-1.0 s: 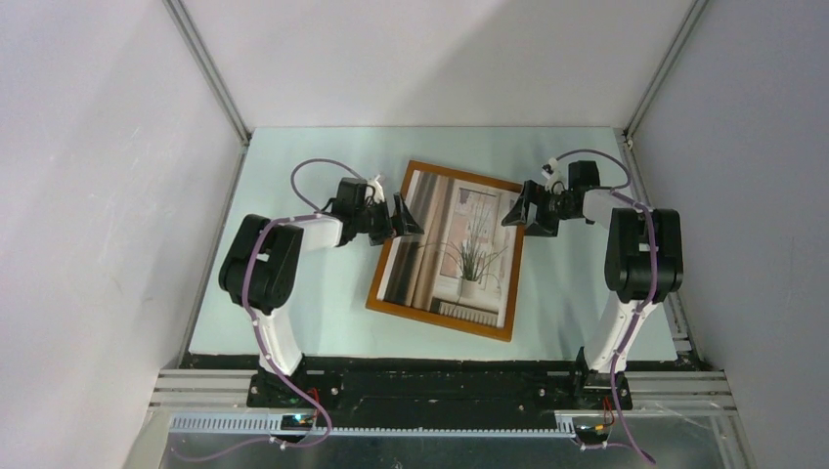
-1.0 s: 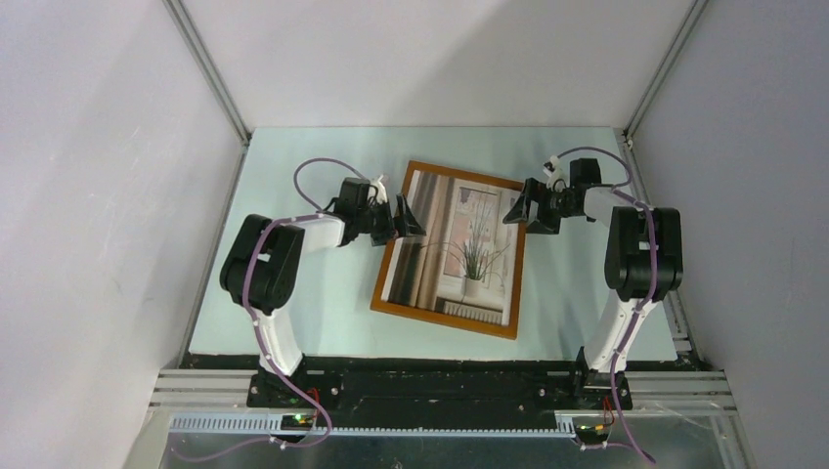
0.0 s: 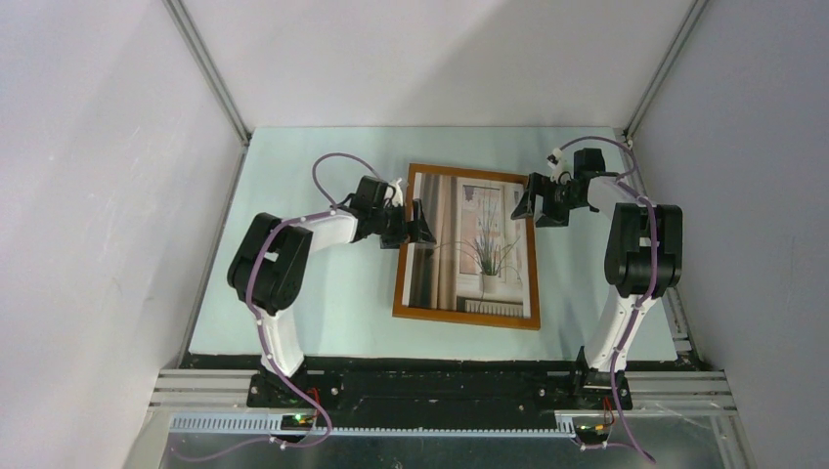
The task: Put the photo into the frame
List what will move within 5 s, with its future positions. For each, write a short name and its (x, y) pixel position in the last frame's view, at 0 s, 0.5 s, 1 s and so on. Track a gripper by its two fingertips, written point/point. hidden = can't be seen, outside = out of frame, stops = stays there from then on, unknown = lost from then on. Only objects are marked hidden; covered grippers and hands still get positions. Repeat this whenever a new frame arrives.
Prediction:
robot's left gripper: (409, 247)/(434, 242) (399, 246)/(427, 241) (375, 242)/(405, 239) (343, 206)/(377, 203) (304, 189)/(342, 187) (284, 204)/(325, 206) (286, 223)/(326, 226) (277, 216)/(318, 218) (270, 217)/(312, 217) stops
robot's right gripper: (513, 217)/(535, 224) (515, 219)/(538, 226) (521, 212)/(549, 216) (551, 210)/(582, 214) (579, 212)/(616, 215) (583, 228)/(624, 231) (582, 240)/(622, 243) (589, 240)/(632, 243) stops

